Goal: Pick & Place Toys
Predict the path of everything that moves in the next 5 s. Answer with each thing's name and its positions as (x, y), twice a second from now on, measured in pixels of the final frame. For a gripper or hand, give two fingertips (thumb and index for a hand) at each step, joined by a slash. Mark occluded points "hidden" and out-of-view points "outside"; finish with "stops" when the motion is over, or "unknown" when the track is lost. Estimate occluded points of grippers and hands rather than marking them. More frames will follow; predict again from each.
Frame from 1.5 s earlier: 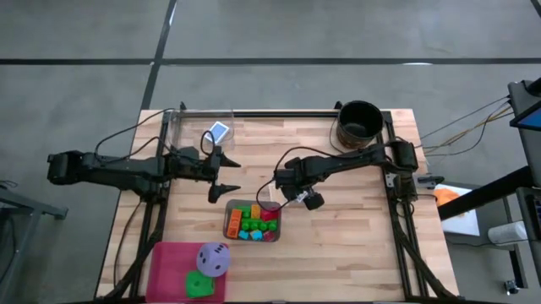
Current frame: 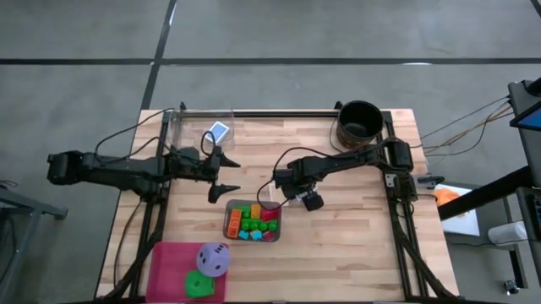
blue and white card pack: (298, 192) (289, 186) (280, 181) (270, 182) (261, 187) stops
robot's left gripper: (240, 167)/(240, 187) (240, 166)/(240, 187) (240, 166)/(240, 187) (243, 166)/(241, 188) (245, 172)/(239, 195) (245, 171)/(242, 196) (262, 174)/(256, 197) (266, 178)/(259, 196) (263, 185)/(262, 189) (260, 185)/(258, 188) (256, 184)/(255, 187)
robot's right gripper: (306, 196)/(300, 183) (302, 199)/(296, 186) (286, 191)/(281, 176) (269, 190)/(264, 174) (262, 195)/(256, 179) (261, 195)/(255, 179) (262, 196)/(256, 181) (263, 196)/(257, 181) (265, 198)/(259, 184) (264, 196)/(259, 185) (266, 200)/(258, 181)

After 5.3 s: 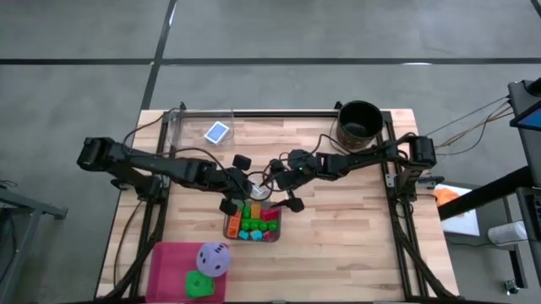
blue and white card pack: (257, 189) (253, 177) (226, 126) (215, 121) (215, 123) (216, 126) (220, 133) stops
orange and white card pack: (279, 193) (279, 193) (279, 193) (279, 193) (279, 193) (279, 193) (279, 193) (279, 193) (279, 193) (275, 183) (273, 181)
robot's left gripper: (254, 183)/(252, 187) (247, 170)/(247, 174) (221, 130)/(224, 132) (209, 124)/(212, 126) (205, 124)/(212, 129) (204, 122)/(215, 129) (218, 127)/(225, 137) (228, 141)/(230, 153) stops
robot's right gripper: (269, 206)/(261, 186) (274, 203)/(267, 181) (283, 207)/(274, 186) (282, 206)/(274, 185) (282, 207)/(274, 185) (282, 206)/(274, 185) (281, 205)/(274, 184) (280, 203)/(278, 182) (285, 208)/(287, 188) (286, 192)/(293, 173) (285, 173)/(295, 157)

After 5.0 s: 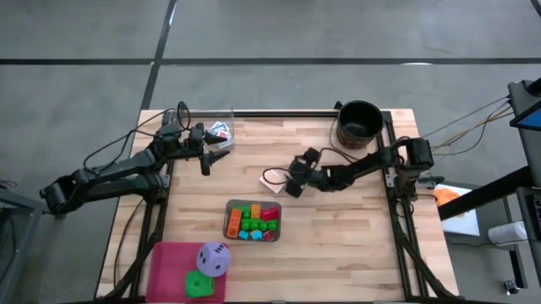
orange and white card pack: (273, 181) (271, 182) (272, 180) (278, 171) (282, 167) (282, 166) (283, 166) (285, 164) (286, 162) stops
robot's right gripper: (285, 173)/(295, 157) (282, 182)/(285, 174) (281, 186)/(281, 185) (290, 175)/(290, 175) (291, 166)/(291, 166) (286, 172)/(288, 165) (282, 173)/(288, 156) (281, 174)/(286, 156) (284, 175)/(287, 161) (286, 165)/(287, 163) (286, 165)/(287, 165)

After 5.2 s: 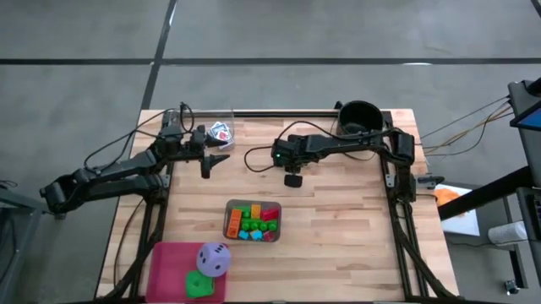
orange and white card pack: (289, 160) (289, 157) (289, 157) (288, 157) (286, 158) (286, 158) (286, 158) (272, 162) (262, 155) (258, 146) (256, 136)
robot's right gripper: (288, 165)/(288, 163) (291, 167)/(293, 148) (294, 162)/(296, 143) (293, 165)/(295, 146) (292, 168)/(294, 150) (292, 172)/(291, 156) (291, 170)/(291, 157) (279, 173)/(278, 160) (265, 164)/(265, 150) (260, 154)/(261, 141) (258, 148)/(259, 147)

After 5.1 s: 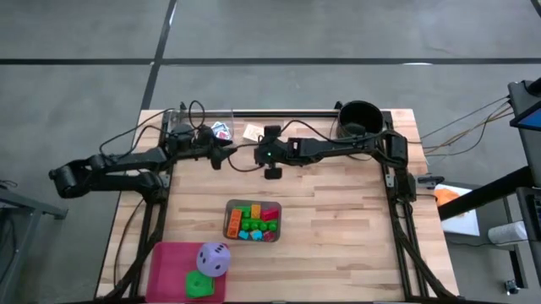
orange and white card pack: (255, 134) (255, 134) (255, 134) (255, 134) (255, 133) (261, 134) (269, 136) (273, 137) stops
human hand: outside outside (281, 301)/(292, 289) (274, 299)/(284, 284) (274, 298)/(283, 282) (281, 300)/(292, 288) (290, 302)/(302, 295) outside outside outside outside
robot's left gripper: (233, 143)/(237, 150) (234, 142)/(237, 153) (232, 141)/(234, 153) (230, 143)/(231, 155) (230, 143)/(231, 155) (230, 143)/(231, 155) (230, 144)/(231, 156) (230, 145)/(231, 157) stops
robot's right gripper: (261, 150)/(261, 149) (262, 145)/(264, 136) (261, 133)/(266, 115) (256, 140)/(260, 124) (260, 141)/(262, 125) (259, 145)/(262, 130) (276, 147)/(277, 140) (289, 143)/(289, 142) (255, 139)/(255, 138) (248, 143)/(248, 143) (277, 147)/(278, 143)

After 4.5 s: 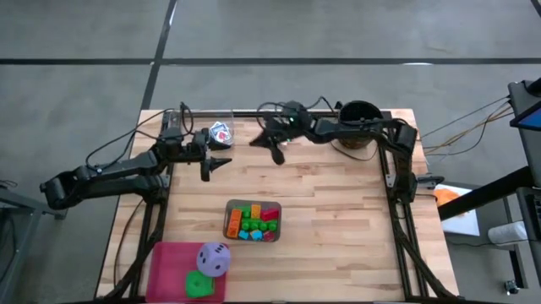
orange and white card pack: (276, 138) (276, 138) (276, 138) (276, 138) (278, 138) (280, 139) (281, 141) (275, 151) (270, 161) (267, 167) (268, 168)
robot's left gripper: (231, 147)/(232, 160) (231, 148)/(232, 161) (231, 148)/(232, 161) (231, 149)/(232, 161) (231, 149)/(232, 161) (231, 149)/(232, 162) (231, 149)/(232, 162) (231, 150)/(232, 162) (235, 158)/(235, 173) (245, 158)/(247, 177) (258, 162)/(258, 181)
robot's right gripper: (248, 143)/(248, 143) (277, 147)/(278, 143) (277, 151)/(280, 133) (278, 147)/(279, 129) (280, 148)/(281, 131) (284, 150)/(284, 137) (284, 150)/(284, 138) (277, 157)/(275, 146) (274, 167)/(270, 158) (275, 173)/(270, 165) (274, 174)/(269, 165)

